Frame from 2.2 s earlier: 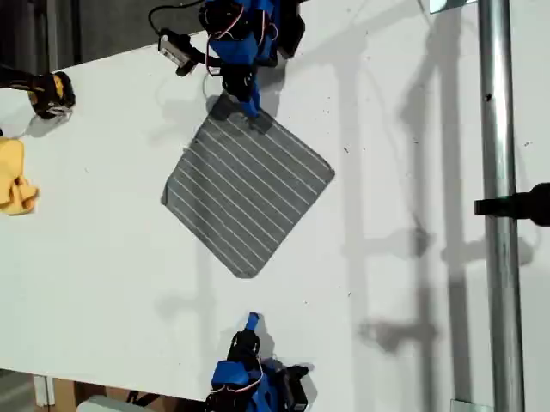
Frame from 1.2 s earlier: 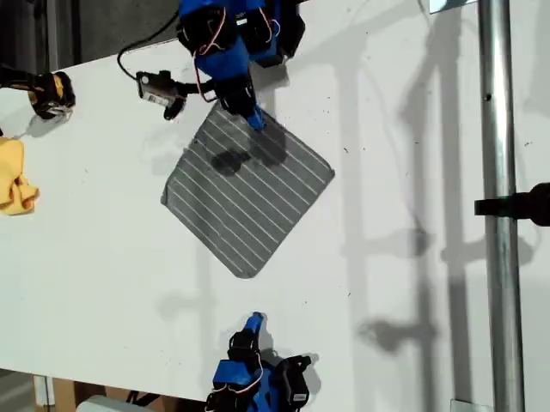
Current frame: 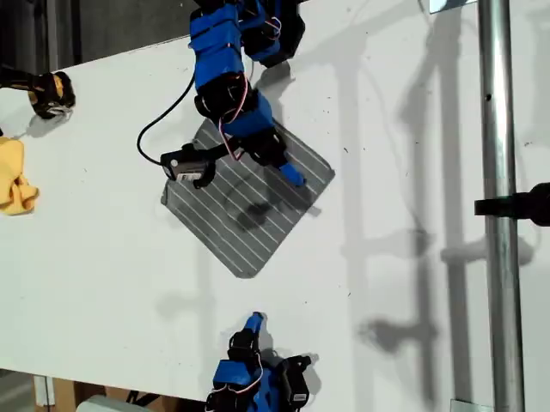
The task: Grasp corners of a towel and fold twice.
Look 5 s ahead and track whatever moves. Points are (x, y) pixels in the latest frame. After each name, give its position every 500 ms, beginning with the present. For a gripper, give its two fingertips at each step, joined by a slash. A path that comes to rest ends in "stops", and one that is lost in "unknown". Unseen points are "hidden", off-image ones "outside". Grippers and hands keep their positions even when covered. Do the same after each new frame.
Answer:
robot's left gripper: (259, 311)/(259, 311) (259, 311)/(259, 311) (259, 311)/(259, 311) (259, 311)/(259, 311) (259, 311)/(259, 311) (259, 311)/(259, 311) (259, 311)/(259, 311) (259, 310)/(259, 310) (244, 307)/(244, 307) (229, 282)/(229, 282) (226, 265)/(226, 265)
robot's right gripper: (280, 159)/(292, 181) (290, 157)/(302, 179) (304, 156)/(315, 179) (311, 157)/(318, 180) (316, 158)/(321, 182) (314, 158)/(317, 179) (315, 163)/(315, 164) stops

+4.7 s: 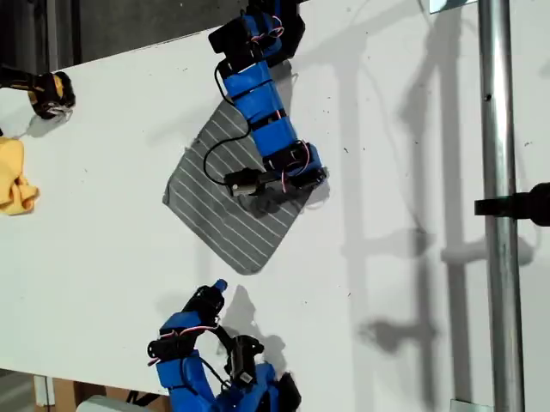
robot's left gripper: (226, 275)/(226, 275) (226, 263)/(226, 263) (231, 267)/(212, 277) (240, 269)/(223, 278) (245, 268)/(229, 277) (245, 265)/(230, 275) (245, 272)/(237, 278) (249, 270)/(248, 270) (245, 264)/(245, 264) (234, 263)/(234, 263) (208, 244)/(208, 244)
robot's right gripper: (316, 166)/(316, 167) (315, 166)/(316, 167) (315, 166)/(316, 167) (315, 166)/(316, 167) (316, 166)/(316, 167) (315, 165)/(315, 165) (315, 165)/(315, 165) (313, 163)/(313, 164) (314, 184)/(315, 184) (302, 167)/(302, 167) (263, 140)/(263, 140)

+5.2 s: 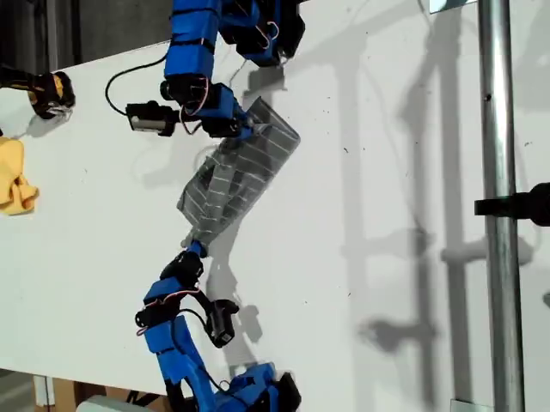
gray striped towel: (236, 171) (230, 167) (223, 164) (220, 162) (228, 166) (227, 172) (225, 179) stops
robot's left gripper: (200, 237)/(200, 238) (181, 216)/(181, 216) (169, 206)/(169, 206) (179, 211)/(178, 211) (196, 223)/(196, 224) (203, 228)/(203, 228) (197, 239)/(194, 244) (170, 238)/(159, 253) (173, 258)/(161, 271) (220, 305)/(220, 305) (237, 300)/(237, 300)
robot's right gripper: (245, 125)/(245, 126) (216, 104)/(216, 104) (205, 92)/(205, 92) (225, 97)/(225, 97) (254, 100)/(254, 100) (269, 107)/(269, 108) (268, 108)/(266, 123) (251, 98)/(244, 114) (243, 98)/(235, 113) (251, 93)/(243, 110) (270, 95)/(264, 124)

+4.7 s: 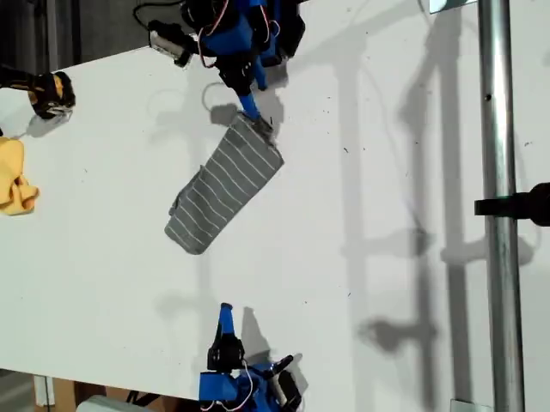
gray striped towel: (224, 182) (224, 182) (224, 182) (224, 185) (222, 190) (221, 196) (227, 189) (237, 177) (247, 164) (238, 174) (234, 179)
robot's left gripper: (229, 302)/(229, 302) (243, 300)/(243, 300) (251, 299)/(251, 299) stops
robot's right gripper: (262, 88)/(256, 110) (271, 102)/(266, 133) (270, 92)/(264, 126) (260, 101)/(252, 133) (259, 102)/(254, 132) (252, 130)/(250, 147) (252, 130)/(252, 131) (258, 94)/(258, 95) (250, 118)/(250, 118) (219, 149)/(219, 150) (211, 184)/(211, 184)

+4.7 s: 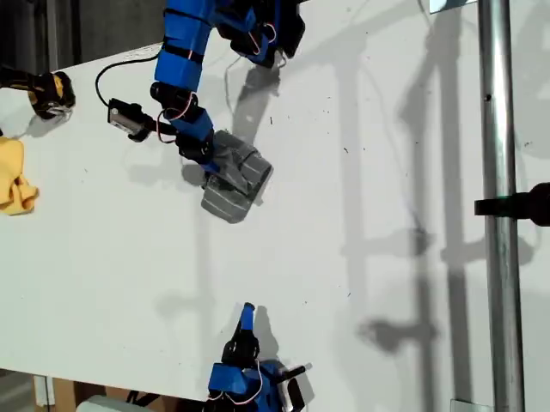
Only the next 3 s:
gray striped towel: (235, 177) (233, 180) (231, 183) stops
robot's left gripper: (252, 303)/(252, 303) (252, 303)/(252, 303) (253, 303)/(253, 303) (251, 303)/(251, 303) (253, 300)/(253, 300) (258, 309)/(258, 309) (264, 312)/(263, 312)
robot's right gripper: (212, 162)/(212, 162) (215, 187)/(215, 188) (201, 197)/(195, 223) (170, 171)/(168, 175) (240, 114)/(240, 114) (265, 106)/(263, 113) (265, 106)/(263, 113)

